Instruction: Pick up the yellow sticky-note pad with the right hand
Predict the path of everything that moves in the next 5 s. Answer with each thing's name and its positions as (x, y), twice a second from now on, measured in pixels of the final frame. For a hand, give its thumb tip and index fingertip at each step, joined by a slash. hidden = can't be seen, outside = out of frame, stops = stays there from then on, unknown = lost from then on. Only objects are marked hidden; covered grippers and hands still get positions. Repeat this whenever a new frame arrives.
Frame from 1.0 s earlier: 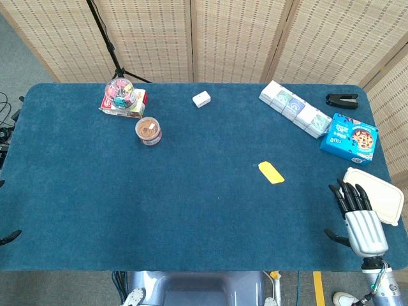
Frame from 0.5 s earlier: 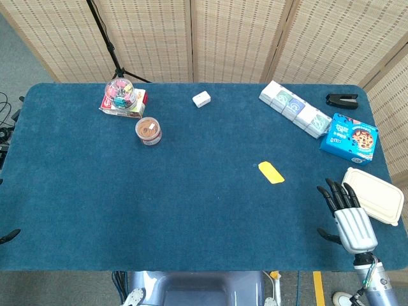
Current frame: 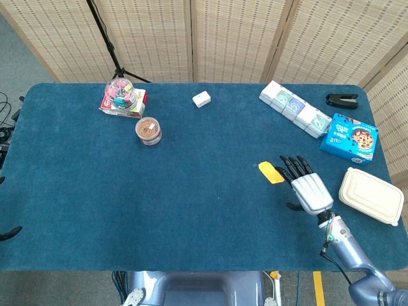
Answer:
right robot hand: (287, 204)/(275, 167) (283, 194)/(268, 160) (280, 188)/(266, 157) (276, 182)/(263, 155) (275, 177)/(265, 151) (276, 174)/(266, 149) (274, 176)/(266, 156) (273, 171)/(267, 161) (273, 170)/(269, 165) (273, 170)/(270, 166) (269, 163)/(265, 158)

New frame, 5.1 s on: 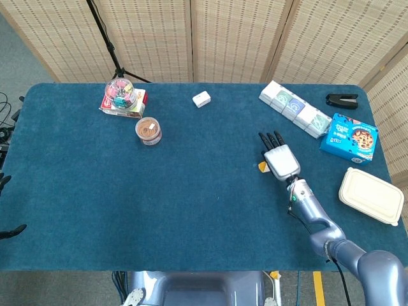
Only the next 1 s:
yellow sticky-note pad: (266, 165) (263, 151) (272, 137)
right robot hand: (268, 161)/(264, 156) (267, 142)/(263, 136) (279, 129)/(276, 123)

